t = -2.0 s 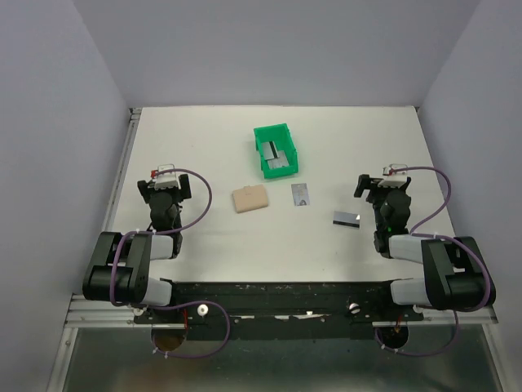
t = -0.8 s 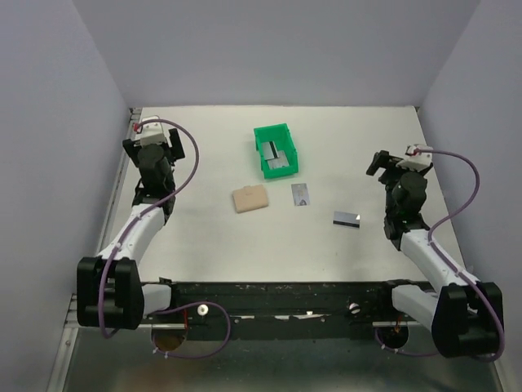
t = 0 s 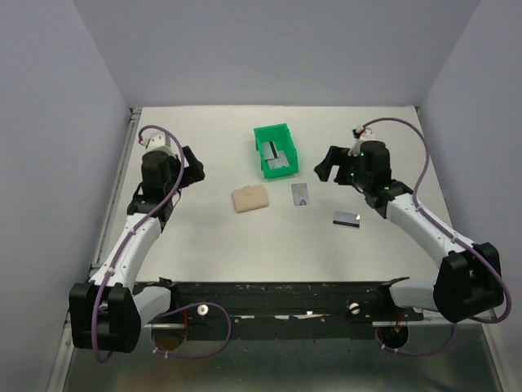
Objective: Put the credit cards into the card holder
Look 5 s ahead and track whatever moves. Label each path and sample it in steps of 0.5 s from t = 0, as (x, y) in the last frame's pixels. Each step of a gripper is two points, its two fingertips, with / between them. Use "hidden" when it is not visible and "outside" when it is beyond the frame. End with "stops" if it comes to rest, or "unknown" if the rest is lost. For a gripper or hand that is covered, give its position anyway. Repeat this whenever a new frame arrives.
tan card holder: (250, 198) (250, 198) (250, 198) (250, 198) (248, 201) (273, 200) (311, 215) (327, 231) (317, 236) (308, 241) (302, 247)
robot's left gripper: (177, 171)/(200, 164) (219, 201)/(239, 196) (225, 201)/(237, 197) (230, 200)/(239, 198) (233, 199)/(240, 197) (225, 188)/(238, 184) (220, 190)/(233, 187) (218, 191)/(232, 188) (216, 197)/(230, 194) (216, 200)/(230, 197) (217, 205)/(227, 203)
robot's right gripper: (316, 169)/(337, 170) (274, 200)/(287, 199) (262, 194)/(275, 193) (257, 197)/(266, 196) (261, 204)/(261, 204) (277, 196)/(277, 196) (321, 220)/(321, 220) (334, 226)/(334, 226) (317, 232)/(317, 232) (292, 243)/(303, 236) (285, 234)/(297, 229)

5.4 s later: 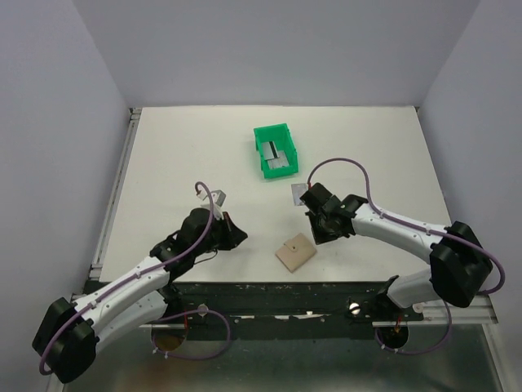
tan card holder: (296, 252) (296, 252) (296, 252) (296, 252) (296, 252) (286, 248) (275, 244) stops
robot's left gripper: (246, 234)/(246, 234) (248, 244)/(248, 244) (273, 261)/(273, 261) (280, 264)/(280, 264) (281, 258)/(281, 258) (266, 239)/(266, 239) (267, 219)/(267, 219) (238, 194)/(238, 194) (228, 215)/(228, 215) (239, 228)/(243, 227) (243, 231)/(248, 231)
robot's right gripper: (319, 240)/(319, 240) (321, 230)/(321, 230) (318, 238)/(318, 238) (318, 243)/(318, 243) (313, 251)/(313, 251) (298, 261)/(298, 261) (277, 265)/(277, 265) (282, 245)/(282, 245) (281, 238)/(293, 234) (274, 238)/(290, 233) (274, 241)/(289, 237)

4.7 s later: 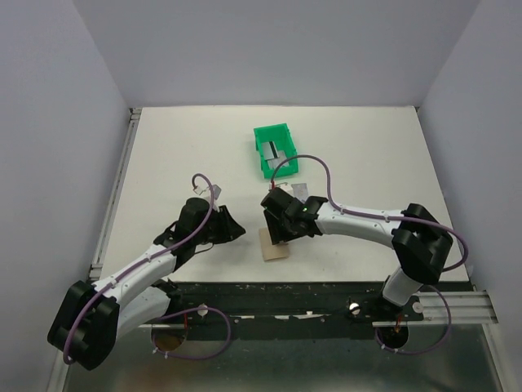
tan card holder: (274, 243) (274, 243) (274, 243) (274, 242) (273, 243) (271, 244) (271, 241) (268, 237) (264, 235) (260, 233) (258, 230)
robot's left gripper: (241, 231)/(245, 230) (245, 232)/(249, 232) (248, 236)/(252, 235) (254, 239)/(257, 239) (255, 239)/(262, 238) (255, 240)/(263, 239) (253, 240)/(262, 239) (257, 236)/(265, 235) (260, 235)/(260, 235) (254, 227)/(254, 227) (254, 230)/(254, 230)
robot's right gripper: (274, 239)/(290, 235) (275, 242)/(288, 238) (278, 241)/(283, 240) (279, 241)/(283, 240) (279, 241)/(280, 241) (278, 243)/(278, 243) (280, 239)/(280, 239) (275, 237)/(275, 237) (273, 235)/(274, 235) (268, 224)/(274, 224) (262, 227)/(269, 228)

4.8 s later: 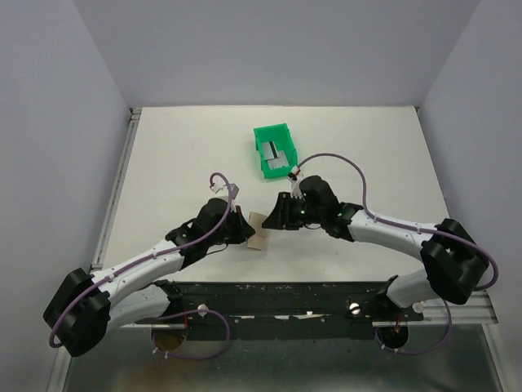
tan card holder: (258, 231) (259, 230) (259, 230) (260, 230) (260, 226) (262, 228) (269, 234) stops
robot's left gripper: (254, 230)/(254, 230) (256, 229)/(256, 229) (257, 230)/(257, 230) (257, 229)/(257, 229) (257, 226)/(257, 226) (257, 226)/(257, 226) (267, 232)/(267, 232) (261, 239)/(267, 237) (254, 234)/(265, 233) (253, 224)/(265, 224) (273, 207)/(286, 209)
robot's right gripper: (263, 225)/(270, 225) (259, 230)/(267, 230) (258, 232)/(267, 233) (267, 230)/(275, 231) (290, 230)/(300, 230) (277, 228)/(288, 229) (304, 214)/(317, 217) (318, 212)/(331, 217) (326, 203)/(340, 208) (335, 202)/(346, 206) (354, 195)/(367, 202)

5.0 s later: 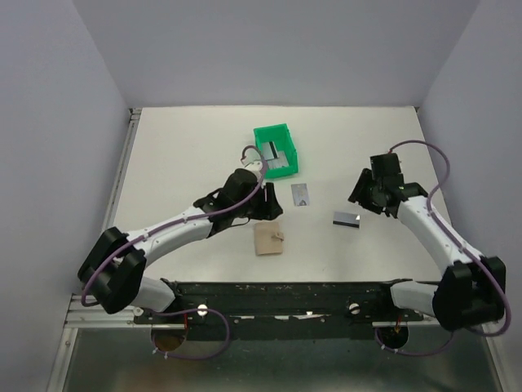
silver card with black stripe: (347, 219) (347, 219) (347, 219) (347, 219) (339, 228) (334, 234) (333, 234) (331, 238) (329, 255) (328, 261) (328, 261)
robot's left gripper: (270, 209)/(282, 210) (322, 199)/(335, 204) (353, 201)/(360, 205) (351, 214)/(354, 216) (345, 220)/(348, 222) (338, 223)/(342, 225) (345, 216)/(350, 219) (340, 221)/(344, 224) (327, 239)/(330, 241) (342, 229)/(345, 231) (339, 235)/(342, 237)
robot's right gripper: (351, 198)/(364, 205) (375, 196)/(388, 204) (380, 204)/(394, 212) (380, 205)/(394, 213) (380, 205)/(393, 213) (379, 205)/(392, 213) (379, 206)/(392, 214) (378, 208)/(392, 215) stops

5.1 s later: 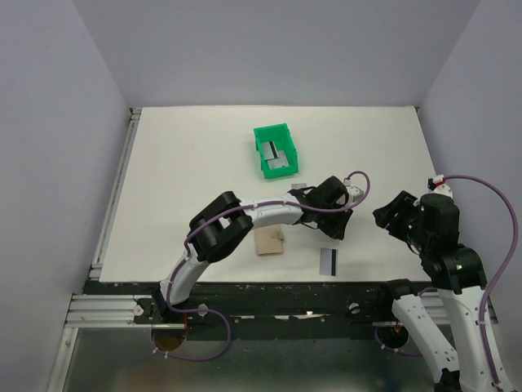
silver card with black stripe: (328, 261) (328, 261) (321, 269) (315, 274) (311, 275) stops
robot's left gripper: (339, 235)/(342, 237) (340, 247)/(343, 250) (329, 260)/(331, 262) (322, 263)/(325, 266) (316, 263)/(319, 266) (312, 255)/(315, 257) (297, 264)/(300, 266) (299, 265)/(302, 267) (302, 264)/(305, 266) stops
robot's right gripper: (376, 211)/(390, 218) (375, 212)/(389, 220) (373, 215)/(387, 222) (372, 216)/(385, 223) (356, 229)/(369, 235) (333, 260)/(343, 266) (324, 268)/(335, 274) (319, 272)/(329, 280) (322, 279)/(332, 287) (320, 279)/(330, 286) (315, 277)/(322, 283)

